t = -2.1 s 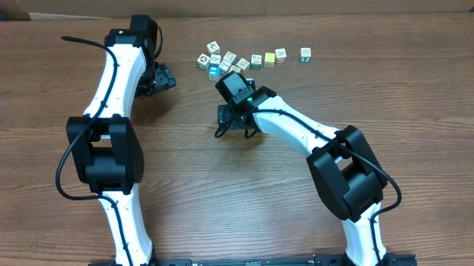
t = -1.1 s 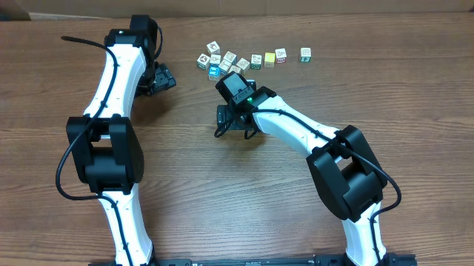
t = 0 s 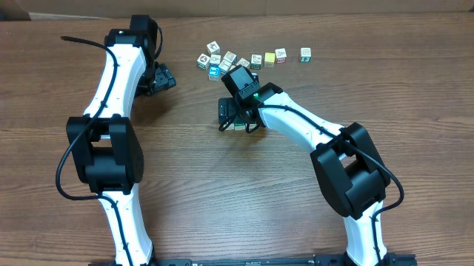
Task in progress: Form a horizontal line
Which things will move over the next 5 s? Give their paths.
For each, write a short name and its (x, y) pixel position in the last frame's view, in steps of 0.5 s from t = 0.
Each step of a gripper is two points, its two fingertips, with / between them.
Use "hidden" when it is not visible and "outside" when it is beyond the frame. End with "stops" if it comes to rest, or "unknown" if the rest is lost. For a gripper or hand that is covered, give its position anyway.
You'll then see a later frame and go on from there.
robot's right gripper: (226, 115)/(258, 114) (227, 119)/(258, 116) (227, 120)/(259, 117) (227, 122)/(259, 120) (228, 123)/(259, 120) (229, 123)/(258, 120) (229, 121)/(258, 121) (229, 121)/(257, 121) (228, 122)/(257, 121) stops

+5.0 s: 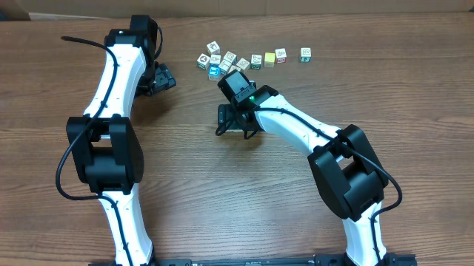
robot's right gripper: (225, 123)/(254, 123) (222, 123)/(254, 123) (223, 123)/(254, 123) (223, 123)/(255, 123) (219, 114)/(251, 113) (222, 119)/(254, 118) (221, 118)/(252, 116) (221, 122)/(253, 119) (224, 123)/(254, 122) stops

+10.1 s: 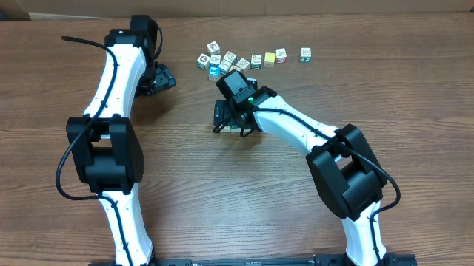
robot's right gripper: (222, 117)/(253, 119) (220, 108)/(252, 109) (238, 86)/(269, 91) (248, 94)/(277, 97) (272, 71)/(279, 72) (263, 60)/(281, 63) (267, 41)/(294, 46) (269, 53)/(290, 58) (266, 53)/(285, 57) (270, 58)/(281, 60) (271, 62)/(281, 64)

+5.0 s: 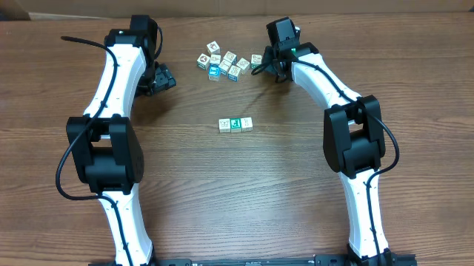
robot's right gripper: (271, 62)/(282, 65) (272, 66)/(281, 68) (267, 67)/(282, 68) (267, 65)/(283, 66) (266, 60)/(282, 60) (272, 57)/(285, 57) (274, 60)/(285, 61) (277, 63)/(284, 63) (280, 71)/(287, 72) (279, 101)/(286, 101) (264, 111)/(271, 111)

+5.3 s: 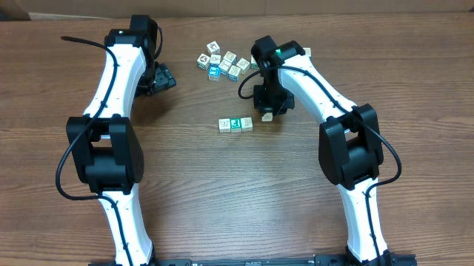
robot's right gripper: (265, 114)/(272, 114) (260, 115)/(278, 114) (260, 100)/(279, 100) (287, 100)/(293, 100) (285, 107)/(288, 107) (279, 114)/(282, 114) (274, 117)/(277, 116) (273, 114)/(276, 113) (271, 116)/(274, 115) stops

